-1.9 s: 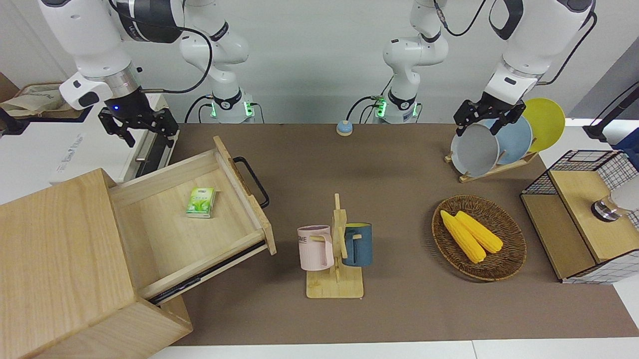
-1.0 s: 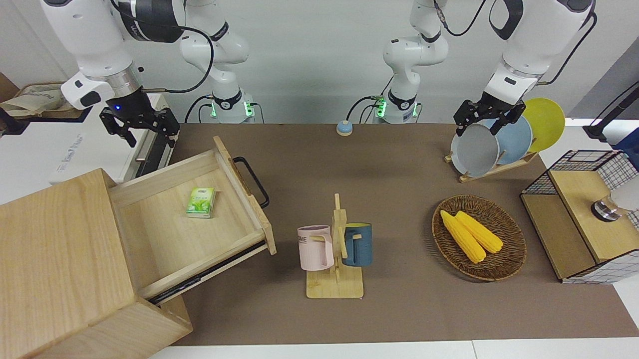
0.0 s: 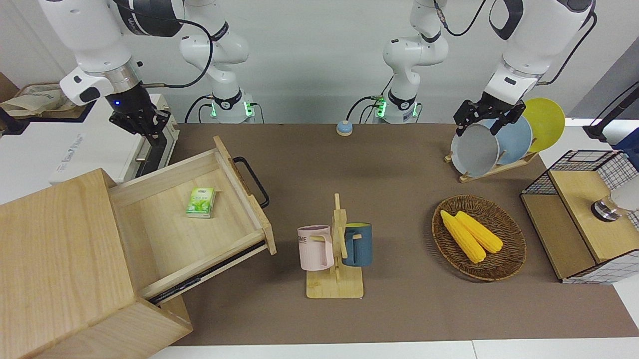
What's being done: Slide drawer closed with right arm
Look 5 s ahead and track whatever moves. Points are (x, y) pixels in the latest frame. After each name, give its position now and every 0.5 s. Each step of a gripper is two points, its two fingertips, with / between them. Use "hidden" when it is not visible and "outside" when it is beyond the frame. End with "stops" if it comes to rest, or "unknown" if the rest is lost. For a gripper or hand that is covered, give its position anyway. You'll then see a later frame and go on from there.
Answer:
wooden drawer with black handle: (190, 218) (190, 218) (190, 218) (190, 218) (190, 218) (190, 218) (190, 218) (190, 218) (187, 219) (181, 222) (158, 233)
small green box: (201, 202) (201, 202) (201, 202) (201, 202) (201, 202) (201, 202) (201, 202) (201, 202) (198, 203) (192, 205) (169, 216)
left gripper: (155, 145)/(158, 145) (162, 132)/(165, 132) (177, 124)/(180, 124) (217, 127)/(220, 127) (253, 139)/(256, 139) (269, 154)/(272, 153) (276, 166)/(279, 164) (274, 183)/(277, 181) (264, 196)/(267, 194) (259, 201)/(262, 199) (237, 215)/(240, 213)

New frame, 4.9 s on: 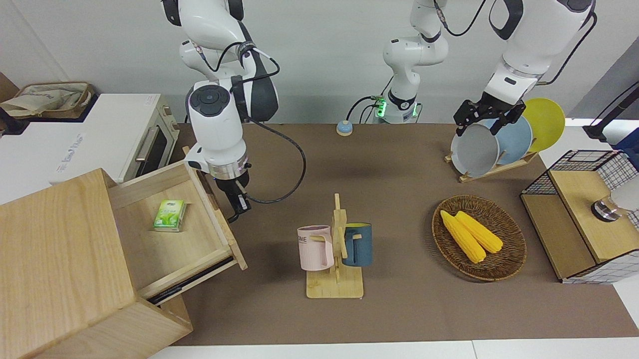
wooden drawer with black handle: (159, 232) (152, 236) (129, 247) (117, 253) (99, 261) (81, 270) (79, 271) stops
small green box: (170, 215) (163, 218) (140, 229) (129, 234) (122, 237) hidden hidden hidden hidden hidden hidden
left gripper: (238, 214)/(241, 212) (232, 217)/(235, 215) (208, 225)/(211, 223) (197, 229)/(200, 227) (182, 232)/(185, 230) (166, 233)/(169, 231) (165, 233)/(168, 231) (163, 233)/(166, 231) (163, 233)/(166, 231) (171, 232)/(174, 230) (198, 221)/(201, 219)

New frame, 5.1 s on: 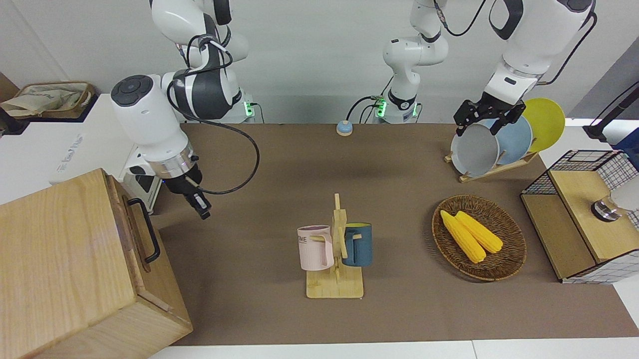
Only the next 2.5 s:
left gripper: (203, 219)/(206, 217) (212, 180)/(215, 179) (185, 156)/(188, 155) (164, 144)/(169, 144) (161, 135)/(182, 135) (159, 131)/(189, 131)

